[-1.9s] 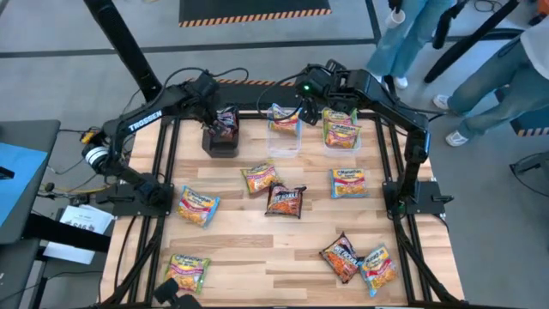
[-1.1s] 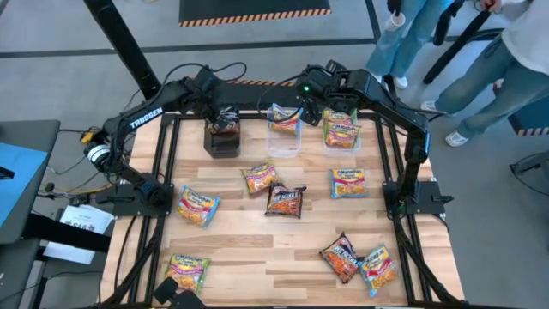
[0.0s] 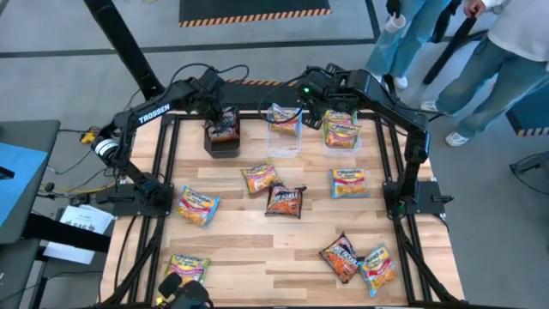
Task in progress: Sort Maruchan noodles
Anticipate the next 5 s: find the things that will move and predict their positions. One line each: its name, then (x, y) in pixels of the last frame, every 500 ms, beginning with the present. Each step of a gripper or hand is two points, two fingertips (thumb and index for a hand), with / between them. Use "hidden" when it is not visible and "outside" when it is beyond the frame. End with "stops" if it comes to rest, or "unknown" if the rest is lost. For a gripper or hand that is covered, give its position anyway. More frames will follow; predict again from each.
hand on the right: (474, 15)/(468, 15) (487, 14)/(480, 14) (498, 13)/(491, 14) (504, 12)/(497, 13) (509, 10)/(502, 11) (507, 6)/(500, 7) (500, 3)/(493, 4) outside outside outside outside
robot's left gripper: (217, 117)/(219, 119) (217, 107)/(221, 110) (220, 140)/(222, 144) (217, 133)/(220, 137) (218, 127)/(220, 130) (217, 120)/(220, 124) (222, 122)/(224, 125) (216, 117)/(219, 120) (220, 126)/(222, 130) (228, 143)/(230, 148) (229, 149)/(230, 154)
robot's right gripper: (313, 100)/(317, 91) (312, 101)/(316, 92) (315, 103)/(319, 94) (315, 103)/(319, 94) (314, 105)/(318, 96) (314, 105)/(318, 96) (314, 105)/(318, 97) (315, 111)/(319, 102) (318, 134)/(320, 126) (347, 152)/(351, 145) (360, 176)/(366, 168)

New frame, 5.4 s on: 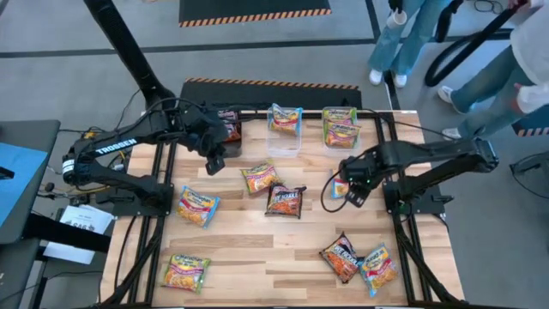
blue noodle packet: (349, 183) (349, 183) (349, 183) (347, 182) (339, 178) (331, 173) (321, 165) (304, 138) (291, 104) (297, 81) (291, 88)
hand on the right: (517, 6)/(510, 7) (520, 4)/(513, 5) (523, 3)/(517, 4) (525, 3)/(518, 4) (523, 7)/(516, 8) (521, 11)/(513, 13) (518, 15)/(511, 18) (516, 19)/(508, 21) (515, 21)/(507, 23) (512, 20)/(505, 22) (514, 14)/(506, 16)
robot's right gripper: (356, 193)/(363, 183) (349, 194)/(358, 185) (346, 189)/(356, 182) (345, 191)/(355, 184) (347, 188)/(350, 187) (340, 185)/(341, 185) (323, 173)/(323, 173) (307, 146)/(307, 145) (292, 111)/(292, 111) (302, 83)/(302, 83) (296, 96)/(297, 95)

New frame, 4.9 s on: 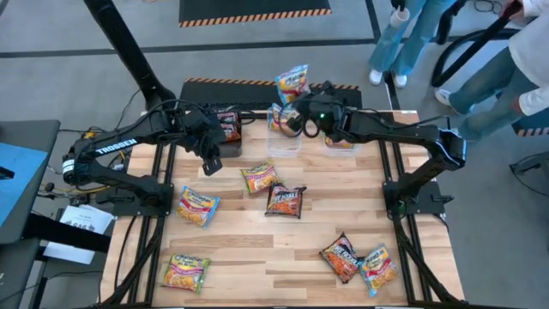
blue noodle packet: (293, 84) (286, 103) (277, 125) (277, 127) (278, 128) (277, 128) (277, 128) (276, 128) (276, 126) (273, 119) (272, 100)
robot's left gripper: (220, 150)/(222, 155) (221, 139)/(224, 147) (242, 123)/(247, 130) (253, 119)/(258, 124) (260, 119)/(264, 123) (267, 124)/(271, 129) (268, 126)/(270, 130) (268, 127)/(269, 128) (268, 126)/(268, 126) (262, 121)/(263, 121) (257, 98)/(257, 99)
robot's right gripper: (296, 93)/(297, 92) (291, 112)/(292, 112) (285, 131)/(285, 130) (284, 132)/(285, 132) (286, 133)/(286, 133) (286, 133)/(286, 132) (284, 133)/(284, 132) (284, 134)/(285, 130) (286, 133)/(289, 126) (295, 131)/(301, 123) (301, 126)/(307, 118)

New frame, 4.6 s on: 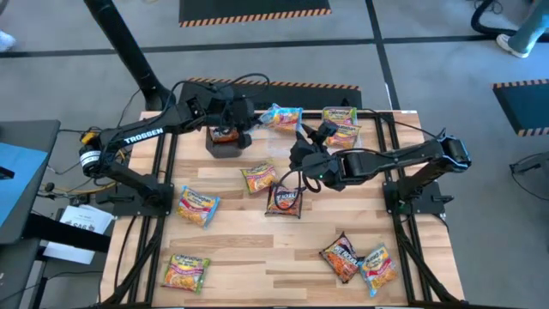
blue noodle packet: (273, 118) (272, 95) (273, 82) (278, 93) (283, 105) (285, 114) (283, 121) (281, 127) (282, 134) stops
robot's left gripper: (262, 119)/(262, 120) (257, 97)/(257, 97) (256, 83)/(256, 84) (256, 75)/(257, 76) (270, 93)/(270, 94) (273, 114)/(273, 115) (274, 122)/(274, 122) (274, 125)/(274, 126) (276, 120)/(276, 126) (276, 136)/(275, 142) (279, 143)/(278, 149)
robot's right gripper: (296, 131)/(302, 123) (302, 123)/(308, 116) (304, 118)/(311, 111) (303, 120)/(311, 113) (304, 121)/(311, 114) (306, 123)/(313, 117) (306, 127)/(313, 120) (304, 130)/(311, 123) stops

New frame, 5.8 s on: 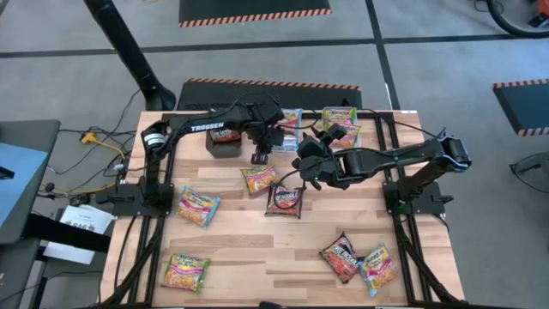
blue noodle packet: (282, 136) (283, 135) (285, 132) (288, 130) (288, 134) (286, 136) (286, 137) (287, 137) (288, 136) (290, 135) (292, 131)
hand on the left: outside outside outside (249, 307)/(256, 294) (245, 305)/(254, 288) (242, 300)/(253, 282) outside outside outside outside outside
robot's left gripper: (272, 147)/(271, 151) (272, 143)/(272, 146) (275, 137)/(275, 139) (279, 126)/(279, 128) (278, 112)/(279, 115) (279, 108)/(279, 110) (269, 132)/(269, 134) (277, 143)/(276, 145) (280, 147)/(280, 149) (288, 143)/(287, 145) (290, 134)/(290, 136)

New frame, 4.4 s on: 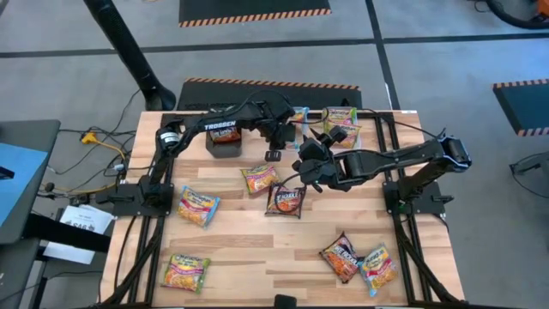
robot's left gripper: (285, 145)/(285, 147) (290, 136)/(290, 138) (291, 124)/(292, 126) (293, 126)/(293, 128) (286, 139)/(286, 141) (274, 141)/(274, 143) (256, 146)/(256, 148) (233, 147)/(234, 150) (211, 150)/(212, 153) (203, 156)/(204, 158) (197, 157)/(198, 160)
robot's right gripper: (303, 135)/(311, 128) (303, 136)/(310, 129) (303, 136)/(311, 129) (303, 136)/(311, 129) (301, 139)/(308, 133) (300, 146)/(307, 139) (297, 150)/(304, 142) (288, 153)/(294, 145) (274, 151)/(277, 142) (267, 139)/(269, 129) (264, 113)/(271, 98)

